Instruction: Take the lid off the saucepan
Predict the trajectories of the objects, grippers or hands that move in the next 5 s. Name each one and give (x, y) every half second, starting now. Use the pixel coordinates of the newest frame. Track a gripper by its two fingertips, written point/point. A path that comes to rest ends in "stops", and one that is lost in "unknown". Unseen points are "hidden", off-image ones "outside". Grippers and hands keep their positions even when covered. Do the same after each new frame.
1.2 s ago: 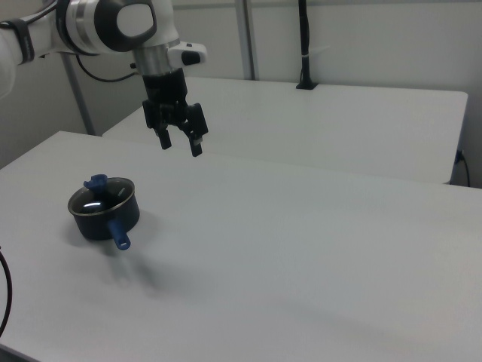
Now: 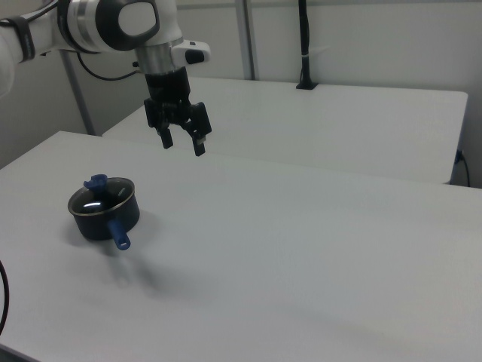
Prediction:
glass lid with blue knob: (101, 195) (101, 195) (101, 195) (101, 195) (101, 195) (101, 195) (102, 195) (110, 187) (125, 172) (170, 181) (199, 199)
gripper: (201, 154)/(171, 148) (198, 152)/(169, 146) (163, 146)/(134, 139) (120, 158)/(94, 152) (102, 172)/(76, 168) (110, 184)/(86, 182) (107, 187)/(90, 186) (108, 183)/(92, 181) (112, 161)/(96, 158) (179, 165)/(163, 160) (214, 204)/(199, 198)

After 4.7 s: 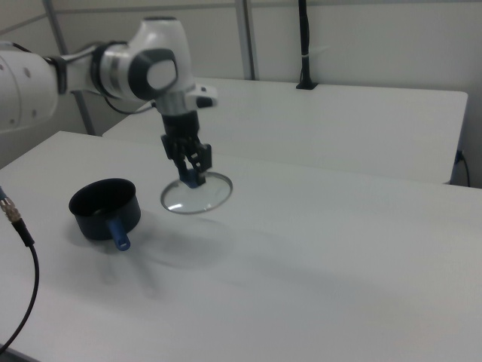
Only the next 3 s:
glass lid with blue knob: (197, 192) (201, 204) (206, 216) (211, 227) stops
gripper: (201, 183)/(185, 177) (214, 212)/(199, 205) (216, 221)/(201, 213) (217, 221)/(199, 212) (212, 195)/(189, 184) (174, 157)/(148, 146) (166, 154)/(139, 146)

